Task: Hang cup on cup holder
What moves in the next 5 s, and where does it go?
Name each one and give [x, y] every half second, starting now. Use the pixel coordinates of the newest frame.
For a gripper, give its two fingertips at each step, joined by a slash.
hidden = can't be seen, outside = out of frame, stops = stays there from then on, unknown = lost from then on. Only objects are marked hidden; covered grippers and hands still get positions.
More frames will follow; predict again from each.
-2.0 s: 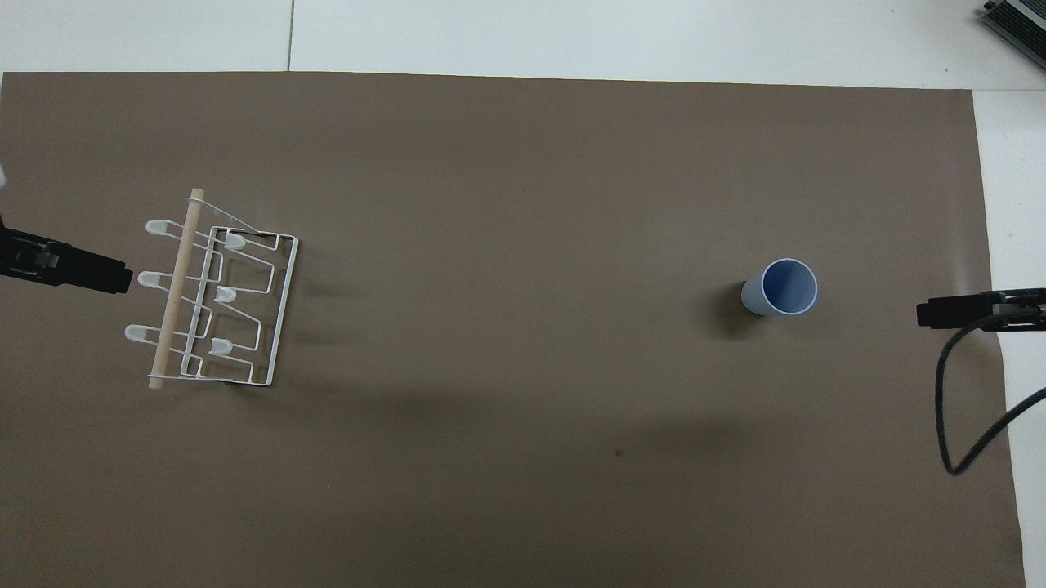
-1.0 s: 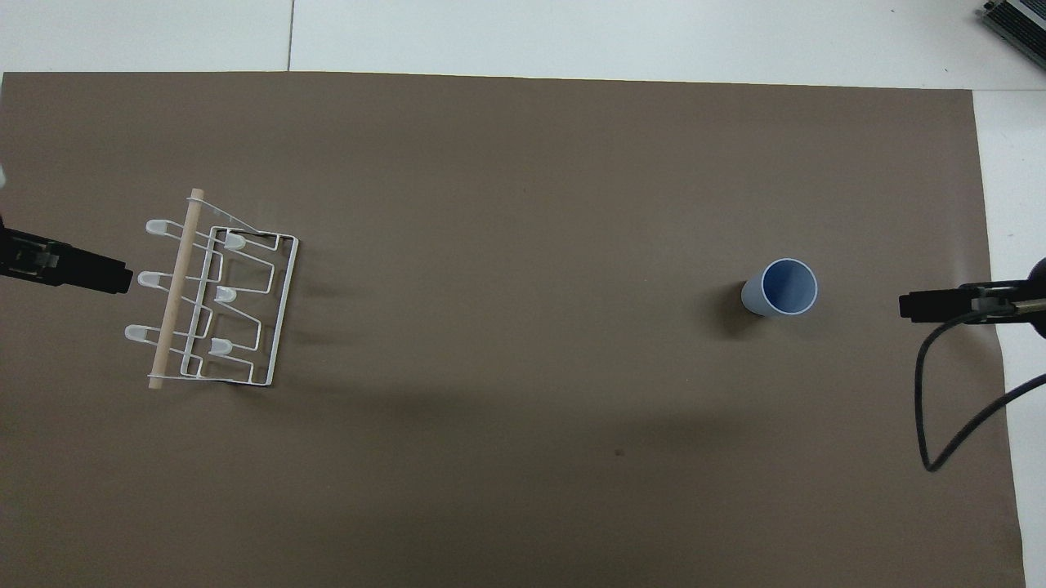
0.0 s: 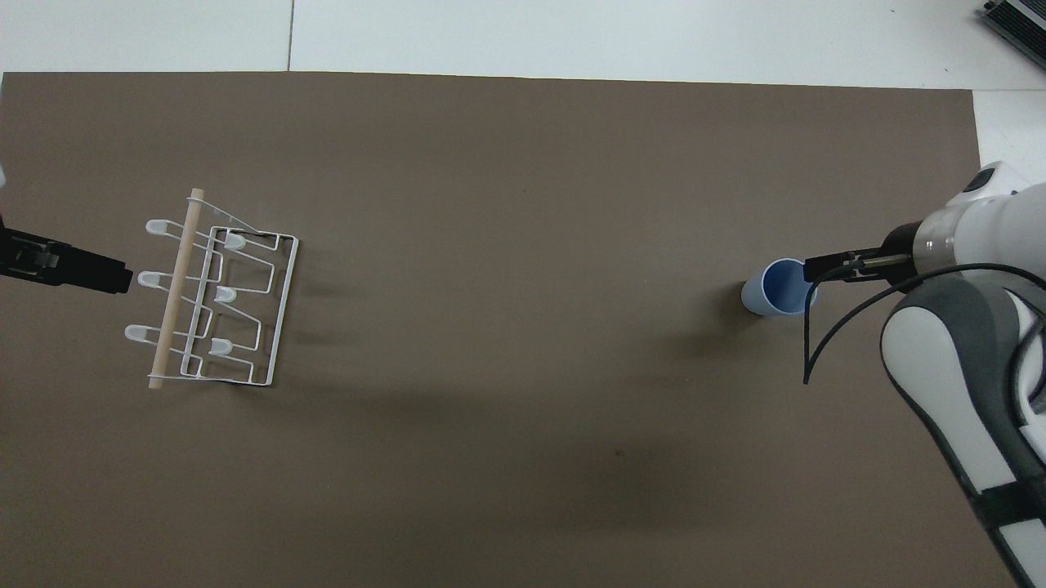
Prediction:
blue plastic cup: [780, 289] [780, 289] [780, 289] [780, 289] [780, 289] [779, 290] [776, 295] [793, 287] [838, 274] [893, 270] [870, 269]
robot's right gripper: [874, 267]/[808, 272] [858, 269]/[796, 275] [849, 282]/[789, 290] [845, 285]/[792, 291] [827, 288]/[794, 293] [806, 291]/[794, 293] [801, 293]/[798, 293] [820, 284]/[816, 285] [875, 270]/[870, 271] [943, 263]/[937, 264] [908, 262]/[903, 263]

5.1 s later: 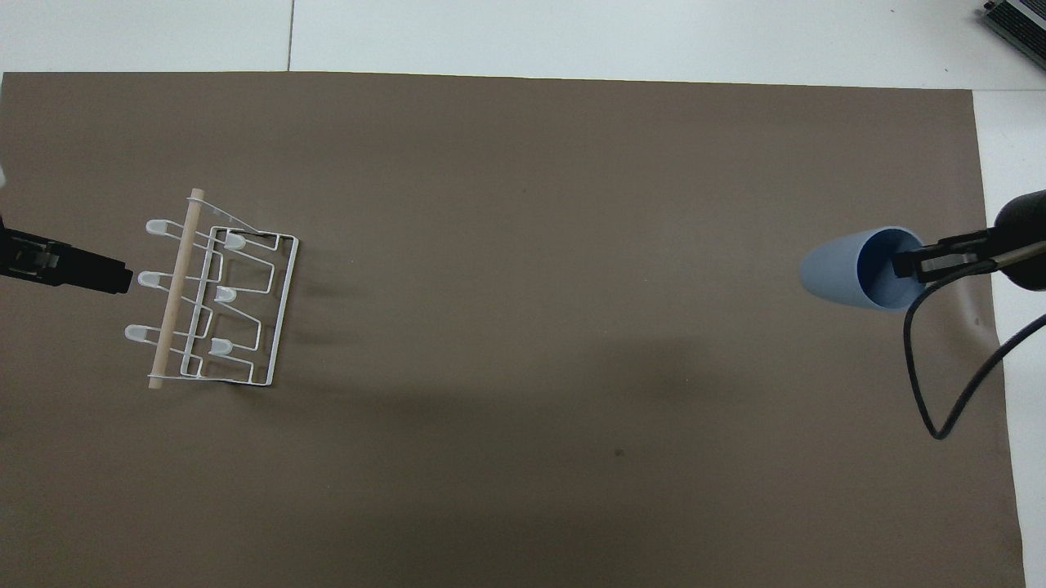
blue plastic cup: [865, 269] [760, 284] [637, 271] [539, 269] [476, 292] [441, 321] [431, 328] [433, 328] [436, 328] [436, 328] [405, 312]
robot's left gripper: [119, 278]/[27, 259] [98, 287]/[6, 271] [95, 294]/[3, 280] [111, 311]/[21, 293] [222, 305]/[160, 250] [279, 321]/[251, 237] [363, 361]/[350, 270] [418, 374]/[407, 280] [433, 369]/[425, 289] [431, 369]/[423, 289] [386, 346]/[377, 269]
robot's right gripper: [895, 263]/[891, 264] [782, 288]/[779, 288] [644, 279]/[641, 277] [565, 295]/[562, 292] [507, 321]/[504, 318] [473, 351]/[469, 348] [467, 357]/[462, 354] [467, 357]/[463, 354] [472, 357]/[468, 354] [477, 361]/[462, 350] [487, 369]/[453, 341]

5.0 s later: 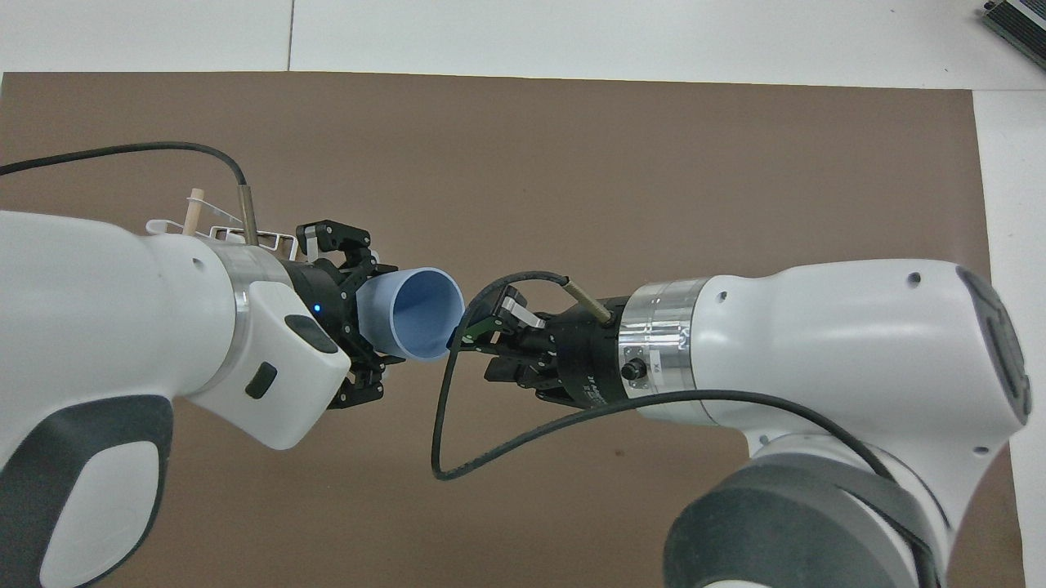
blue plastic cup: [405, 312] [318, 286] [230, 257] [161, 232] [137, 218] [141, 215] [152, 222] [165, 233] [181, 235] [257, 248] [257, 248]
robot's left gripper: [386, 346]/[377, 269] [296, 319]/[290, 243] [198, 288]/[191, 211] [134, 266]/[129, 192] [138, 243]/[136, 174] [137, 248]/[146, 183] [149, 251]/[154, 189] [165, 262]/[168, 202] [163, 259]/[168, 199] [166, 266]/[172, 194] [173, 274]/[159, 201]
robot's right gripper: [487, 369]/[453, 341] [510, 338]/[476, 315] [584, 287]/[546, 276] [664, 276]/[620, 276] [786, 277]/[740, 280] [876, 294]/[826, 295] [934, 290]/[860, 291] [933, 281]/[853, 282] [933, 280]/[851, 283] stops

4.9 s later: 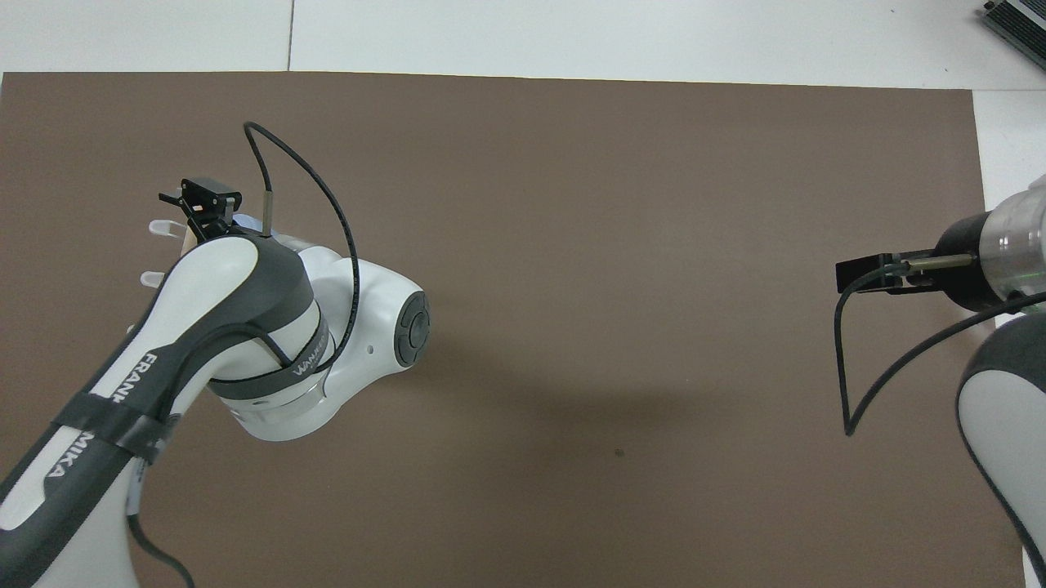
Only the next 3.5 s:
robot's left gripper: [170, 271]/[164, 198] [197, 304]/[145, 242] [202, 329]/[129, 290] [168, 336]/[84, 308] [120, 317]/[22, 292] [94, 300]/outside [63, 281]/outside [55, 284]/outside

